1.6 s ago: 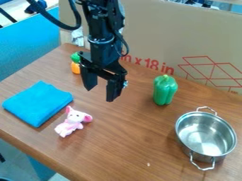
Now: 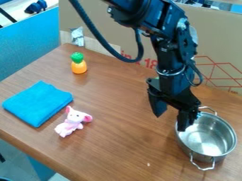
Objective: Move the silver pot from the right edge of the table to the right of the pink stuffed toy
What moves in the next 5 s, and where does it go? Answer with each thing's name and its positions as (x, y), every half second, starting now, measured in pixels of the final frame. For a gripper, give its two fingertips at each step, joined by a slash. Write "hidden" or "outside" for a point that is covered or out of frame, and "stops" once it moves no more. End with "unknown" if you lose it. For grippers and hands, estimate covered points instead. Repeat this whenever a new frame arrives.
silver pot: (206, 138) (206, 138) (206, 142) (201, 149) (191, 155) (170, 154) (148, 146) (135, 145) (123, 144) (118, 146) (114, 147)
black robot gripper: (158, 116)/(181, 131) (163, 122)/(183, 134) (170, 127)/(181, 135) (173, 129)/(178, 132) (168, 128)/(172, 131) (145, 128)/(149, 131) (123, 123)/(126, 126) (110, 123)/(114, 126) (98, 124)/(102, 127) (91, 128)/(95, 131) (81, 111)/(96, 118)

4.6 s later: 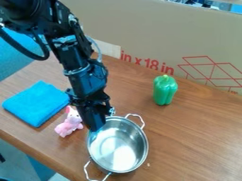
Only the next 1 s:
black robot gripper: (89, 129)/(94, 132) (84, 105)/(100, 112) (92, 85)/(111, 94)

